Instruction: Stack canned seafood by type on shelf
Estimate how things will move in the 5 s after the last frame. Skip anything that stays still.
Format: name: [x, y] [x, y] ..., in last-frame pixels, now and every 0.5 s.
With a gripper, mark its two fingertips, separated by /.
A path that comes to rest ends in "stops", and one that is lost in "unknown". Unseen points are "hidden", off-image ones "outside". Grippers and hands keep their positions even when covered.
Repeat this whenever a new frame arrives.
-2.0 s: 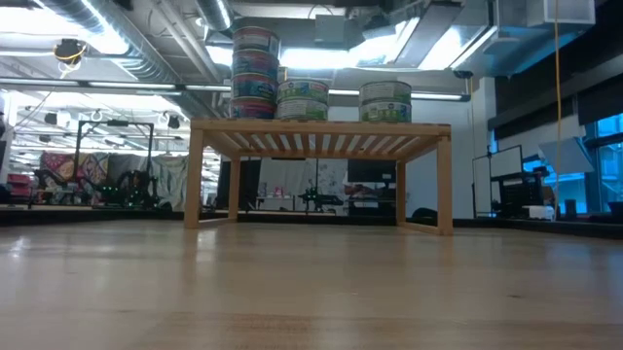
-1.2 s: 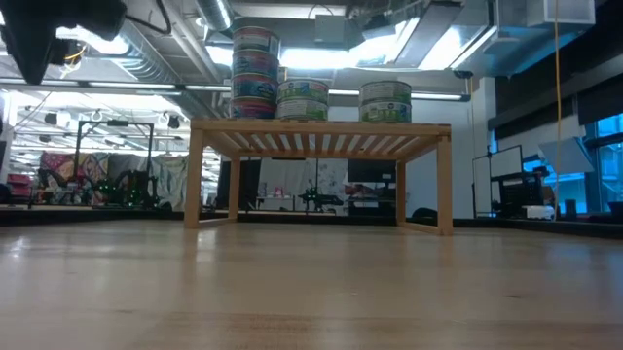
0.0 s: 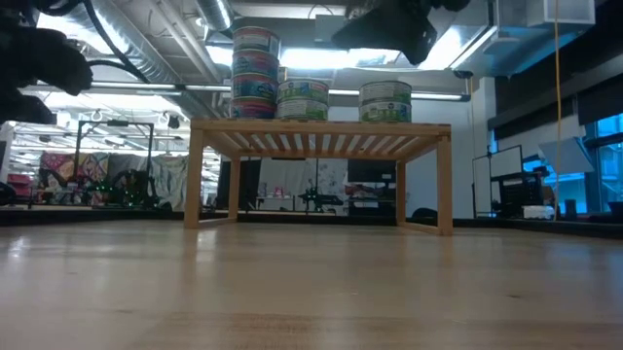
green-labeled tuna can: hidden hidden hidden hidden [0, 185] [16, 181] [63, 177] [119, 178] [143, 179] [147, 179] [153, 177]
green-labeled tuna can: hidden hidden hidden hidden [0, 228] [12, 230] [54, 231] [91, 230] stops
robot's left gripper: outside outside outside outside outside [12, 162]/[12, 162] [58, 175]/[58, 174] [125, 168]/[125, 168] [149, 162]/[149, 162] [149, 161]/[149, 161] [154, 158]/[154, 158]
robot's right gripper: outside/[334, 42] outside/[334, 42] outside/[334, 42] outside/[334, 42] outside/[334, 41] outside/[326, 28] outside/[298, 48] [236, 107]/[273, 172] [214, 126]/[246, 190] [190, 138]/[226, 201] [149, 141]/[188, 210]

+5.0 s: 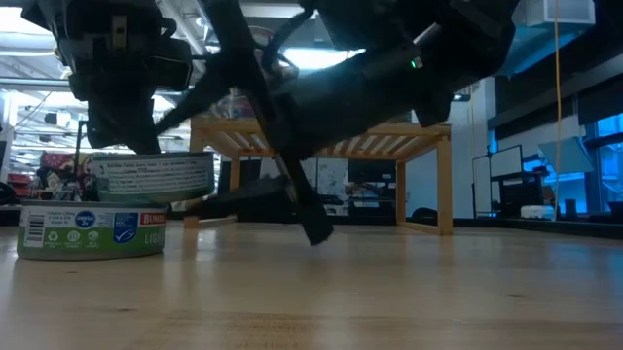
green-labeled tuna can: [153, 177] [154, 170] [135, 164] [122, 46] hidden hidden [304, 54] [305, 59] [304, 62] [303, 65] [303, 67]
robot's left gripper: [154, 158]/[154, 158] [154, 158]/[154, 158] [140, 136]/[136, 120] [158, 63]/[153, 46] [162, 8]/outside outside outside stops
robot's right gripper: [149, 141]/[188, 210] [158, 148]/[183, 193] [147, 140]/[165, 176] [130, 55]/[143, 99] outside outside/[298, 18] [308, 47]/[317, 63] [309, 48]/[317, 64] [310, 50]/[318, 67] [304, 62]/[313, 78] [304, 63]/[313, 79]

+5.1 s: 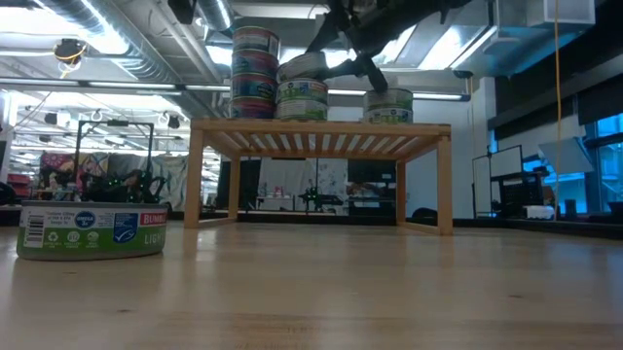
robot's right gripper: [304, 62]/[314, 81] [300, 56]/[313, 82] [299, 56]/[312, 81] [302, 59]/[314, 84] [302, 60]/[315, 84] [313, 57]/[327, 81] [318, 59]/[332, 83] [321, 66]/[337, 89] [345, 24]/[361, 52] outside/[370, 13] [318, 23]/[346, 73]

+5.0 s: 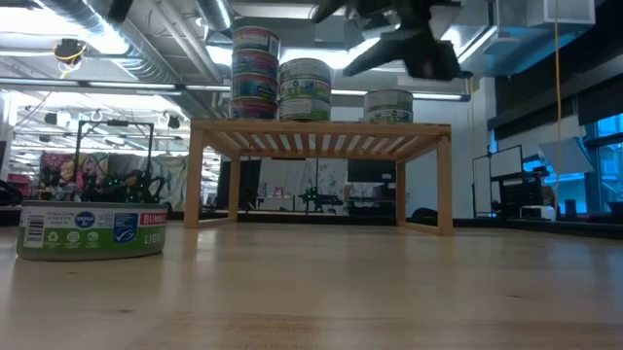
green-labeled tuna can: [92, 230] [92, 230] [92, 230] [89, 230] [109, 230] [141, 226] [149, 221] [161, 215] [186, 208] [194, 208] [194, 208]
robot's left gripper: outside outside [67, 192]/[8, 199] [31, 204]/outside [61, 213]/[22, 224] [89, 211]/[74, 217] [84, 210]/[83, 210] [114, 188]/[114, 188] [148, 177]/[148, 177] [158, 175]/[158, 175] [158, 175]/[158, 175]
robot's right gripper: [318, 23]/[346, 73] [231, 78]/[271, 136] [216, 122]/[259, 178] [215, 122]/[257, 177] [216, 124]/[257, 177] [217, 126]/[257, 177] [219, 130]/[258, 178] [212, 146]/[250, 193] [205, 138]/[253, 197] [214, 94]/[285, 172] [310, 95]/[398, 178]

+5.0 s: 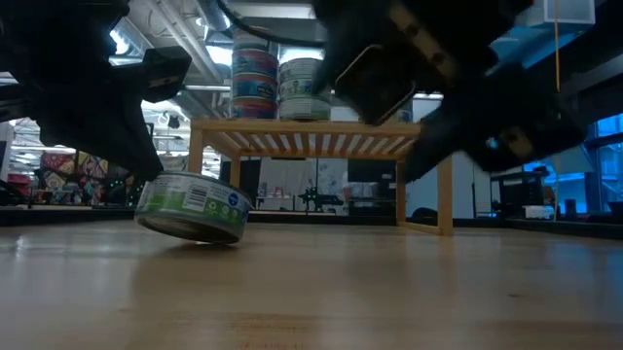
green-labeled tuna can: [194, 208] [194, 208] [194, 208] [196, 207] [198, 207] [205, 207] [204, 207] [206, 206] [199, 204] [195, 204] [192, 210]
robot's left gripper: [158, 175]/[158, 175] [158, 175]/[158, 175] [159, 174]/[159, 174] [167, 174]/[167, 174] [169, 174]/[169, 174] [175, 175]/[175, 175] [175, 175]/[175, 175] [177, 172]/[177, 172] [182, 166]/[182, 166] stops
robot's right gripper: [310, 95]/[398, 178] [348, 114]/[410, 166] [330, 87]/[356, 142] [260, 93]/[276, 145] [218, 142]/[227, 192] [236, 178]/[250, 227] [240, 181]/[251, 226] [234, 185]/[247, 231] [213, 180]/[220, 225] [217, 179]/[225, 224] [221, 178]/[229, 222]

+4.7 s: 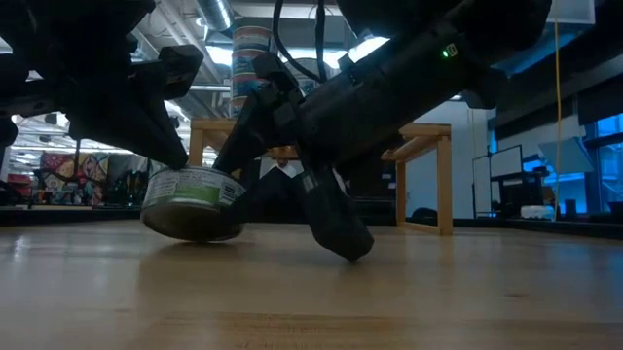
green-labeled tuna can: [194, 204] [190, 213] [187, 223] [186, 227] [186, 227] [186, 227] [186, 227] [186, 227] [160, 227] [157, 216] [165, 206]
robot's left gripper: [184, 164]/[184, 164] [184, 164]/[184, 164] [181, 161]/[181, 161] [138, 181]/[138, 181] [156, 188]/[152, 186] [152, 196]/[153, 188] [159, 196]/[162, 187] [152, 218]/[155, 210] [154, 215]/[154, 214] [154, 216]/[154, 216] [160, 220]/[160, 220]
robot's right gripper: [220, 178]/[227, 223] [221, 178]/[229, 223] [223, 180]/[232, 226] [223, 182]/[233, 228] [221, 182]/[233, 228] [217, 183]/[232, 230] [215, 180]/[230, 227] [213, 178]/[229, 227] [212, 178]/[228, 227] [201, 180]/[223, 231] [203, 180]/[224, 229]

